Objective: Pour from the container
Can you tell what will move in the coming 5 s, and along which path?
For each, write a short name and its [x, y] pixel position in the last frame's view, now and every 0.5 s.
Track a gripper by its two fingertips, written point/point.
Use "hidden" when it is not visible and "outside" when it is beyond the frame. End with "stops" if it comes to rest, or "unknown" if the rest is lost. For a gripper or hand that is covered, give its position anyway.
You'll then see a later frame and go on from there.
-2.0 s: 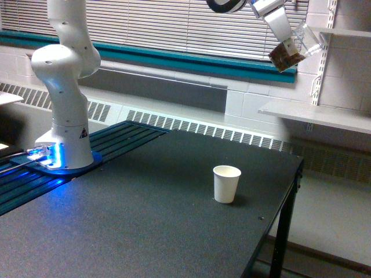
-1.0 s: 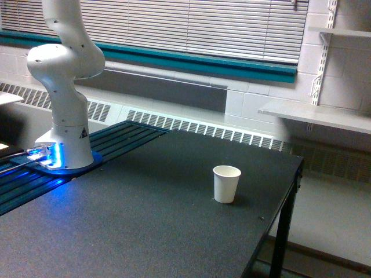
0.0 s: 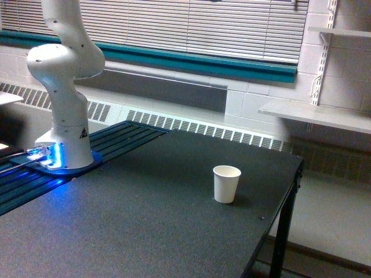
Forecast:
clear plastic jar: hidden [289, 0] [277, 2] [265, 7] [258, 25] [248, 42] [237, 59] [230, 71] [226, 82] [219, 91] [215, 100]
pile of almonds: hidden [285, 0] [272, 9] [258, 22] [250, 39] [240, 55] [228, 72] [221, 84] [216, 95] [210, 104] [206, 111]
gripper: outside outside outside [261, 10]/[262, 11] [254, 27]/[255, 28] [243, 46]/[244, 47] [233, 61]/[234, 62] [225, 75]/[227, 76] [222, 85]/[223, 86] [214, 96]/[216, 96] [212, 103]/[213, 104]

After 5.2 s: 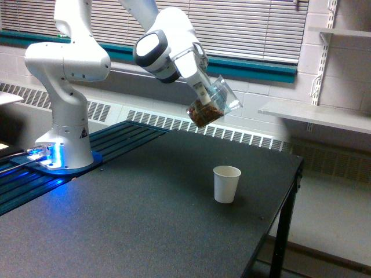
clear plastic jar: [214, 103] [208, 111] [207, 115] [206, 121] [203, 127] [202, 131] [200, 136] [198, 140] [197, 143] stops
pile of almonds: [204, 114] [198, 120] [197, 125] [196, 131] [194, 136] [193, 141] [192, 145] [190, 149] [190, 151] stops
gripper: [210, 106]/[211, 107] [205, 112]/[206, 113] [204, 117]/[205, 118] [203, 124]/[203, 125] [200, 130]/[200, 130] [199, 134]/[199, 135] [197, 139]/[197, 139] [195, 143]/[195, 143] [195, 144]/[195, 145] stops

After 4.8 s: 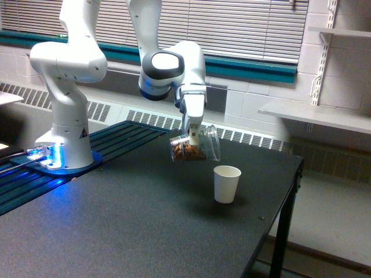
clear plastic jar: [195, 145] [197, 146] [198, 147] [199, 148] [201, 149] [203, 149] [204, 150] stops
pile of almonds: [188, 153] [189, 154] [190, 154] [193, 155] [196, 156] [198, 155] [198, 156] [198, 158] stops
almond: hidden hidden hidden hidden [227, 187] [242, 229] [239, 250] [237, 259] stops
almond: hidden hidden hidden hidden [225, 178] [243, 208] [253, 217] [257, 221] stops
almond: hidden hidden hidden hidden [215, 167] [227, 180] [229, 207] [230, 218] stops
gripper: [193, 147]/[192, 147] [196, 146]/[196, 147] [195, 148]/[194, 149] [197, 149]/[196, 150] [199, 150]/[198, 150] [201, 150]/[200, 150] [202, 151]/[201, 151] stops

